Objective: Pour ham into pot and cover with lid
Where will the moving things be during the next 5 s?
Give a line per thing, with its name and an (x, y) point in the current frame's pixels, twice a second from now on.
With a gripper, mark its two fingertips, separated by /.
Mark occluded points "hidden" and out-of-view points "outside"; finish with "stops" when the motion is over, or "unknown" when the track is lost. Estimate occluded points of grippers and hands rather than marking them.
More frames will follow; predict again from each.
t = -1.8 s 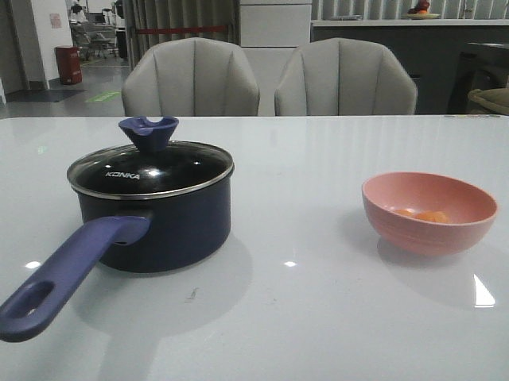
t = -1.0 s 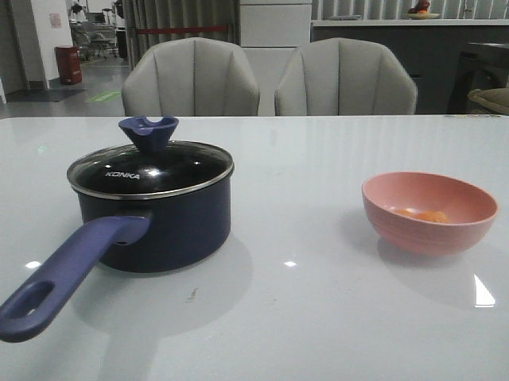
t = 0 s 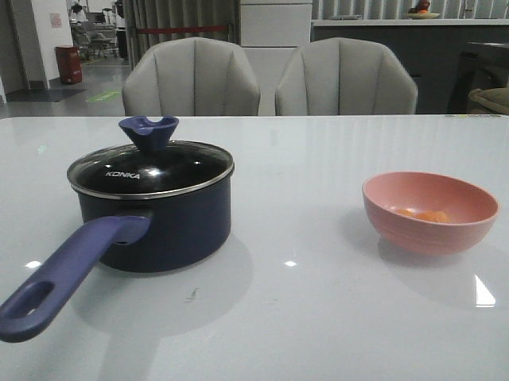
left gripper: outside outside outside outside outside outside (104, 95)/(177, 93) (117, 119)/(192, 118) (116, 127)/(190, 127) (116, 136)/(187, 136) (117, 142)/(185, 142)

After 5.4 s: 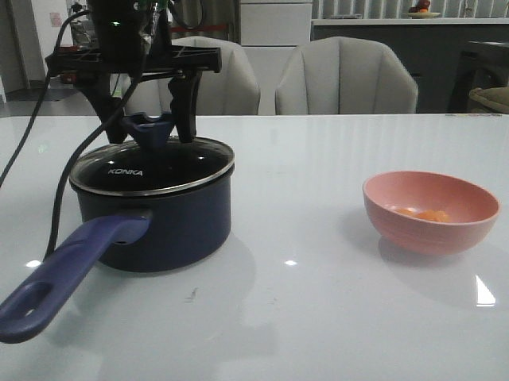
glass lid with blue knob: (152, 161) (146, 137) hidden hidden hidden (9, 227) (14, 237) stops
left gripper: (118, 141)/(186, 141) (110, 116)/(181, 113) outside outside outside outside outside outside outside outside outside

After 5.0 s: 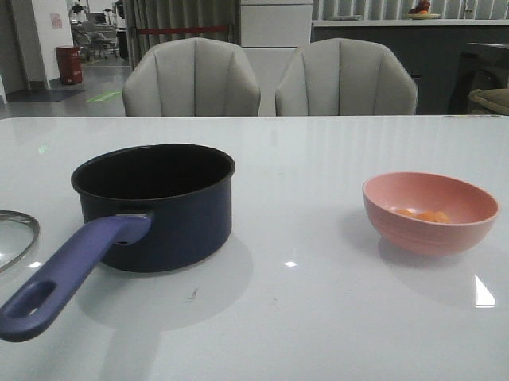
pink bowl: (430, 213) (430, 213) (430, 213) (430, 213) (430, 213) (431, 213) (432, 210) (427, 196) (343, 112) (210, 43) (153, 47)
orange ham slices: (424, 217) (424, 217) (424, 217) (424, 217) (424, 217) (424, 217) (424, 217) hidden hidden (206, 59) (157, 87)
right gripper: outside outside outside outside outside outside (458, 198)/(503, 205) (461, 193)/(492, 200) (384, 111)/(407, 117) (255, 41)/(275, 46) (191, 54)/(210, 61)

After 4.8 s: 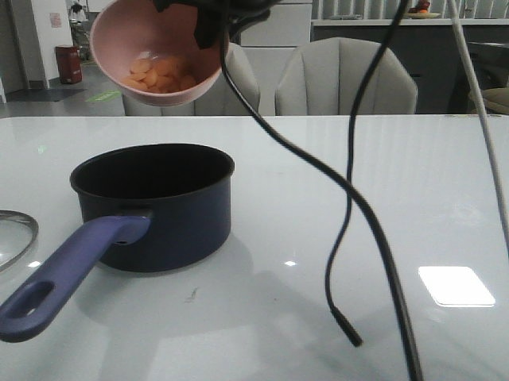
pink bowl: (158, 46) (146, 49) (134, 52) (130, 57) (128, 61) (197, 31) (376, 64) (443, 134) (425, 186) (422, 204) (421, 214)
orange ham slices: (158, 76) (155, 100) (151, 123) hidden hidden hidden hidden hidden hidden hidden hidden
right gripper: (203, 45)/(222, 51) (177, 65)/(195, 73) (152, 85)/(168, 95) (145, 84)/(161, 94) (140, 82)/(156, 92) (237, 26)/(257, 33) (411, 64)/(437, 72) (482, 135)/(503, 143) (459, 180)/(486, 185) (462, 164)/(494, 168) (463, 156)/(499, 158)

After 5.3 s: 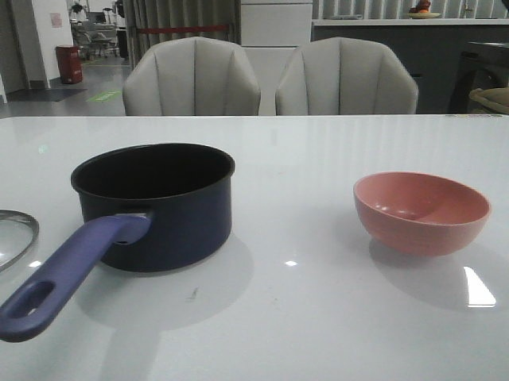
glass lid with blue knob: (14, 237) (14, 237) (14, 237) (14, 237) (14, 237) (14, 237) (14, 237) (14, 237) (14, 237) (14, 237) (14, 226)

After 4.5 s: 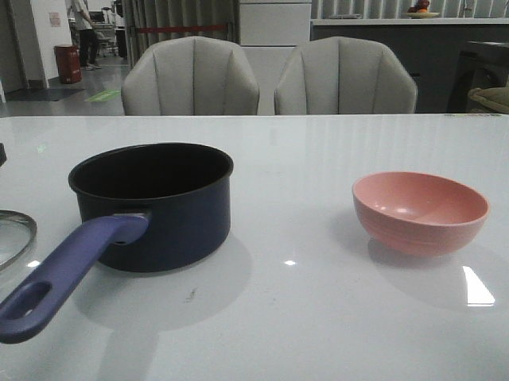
glass lid with blue knob: (14, 237) (14, 227) (14, 216) (16, 171) (61, 113) (123, 122) (138, 151) (142, 155) (148, 160) stops
left gripper: outside outside outside outside (33, 94)/(72, 96) (88, 103)/(150, 108) (108, 130)/(167, 140) (112, 134)/(171, 143) (118, 138)/(178, 147) (114, 100)/(177, 107) (110, 62)/(176, 67)

